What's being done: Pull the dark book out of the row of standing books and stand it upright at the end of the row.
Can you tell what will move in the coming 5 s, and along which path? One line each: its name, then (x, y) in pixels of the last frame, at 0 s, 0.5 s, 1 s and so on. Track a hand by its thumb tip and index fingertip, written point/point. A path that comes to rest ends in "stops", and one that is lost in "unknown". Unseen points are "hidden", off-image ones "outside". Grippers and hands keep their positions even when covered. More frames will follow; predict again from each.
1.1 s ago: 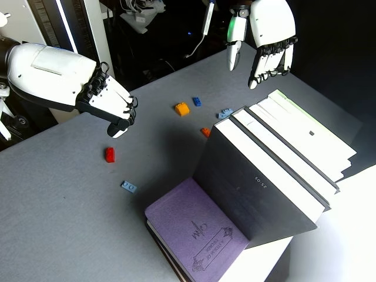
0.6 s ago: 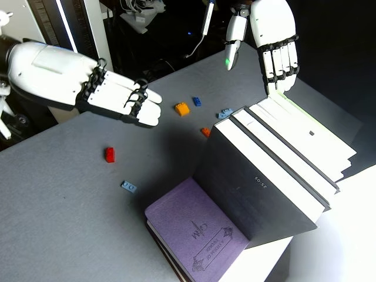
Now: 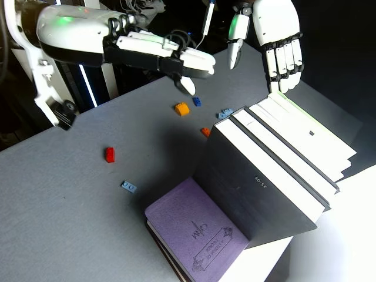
dark hardcover book: (263, 169) (263, 169) (263, 169) (260, 165) (243, 148) (223, 135) (206, 125) (192, 115) (191, 117) (192, 126) (187, 133)
left robot hand: (192, 93)/(214, 61) (225, 99)/(264, 53) (252, 112)/(296, 67) (243, 115)/(283, 89) (217, 94)/(238, 70) (190, 89)/(206, 73) (170, 86)/(182, 76) (159, 79)/(163, 73) (160, 86)/(159, 79) (166, 100)/(163, 98) (150, 89)/(152, 89)

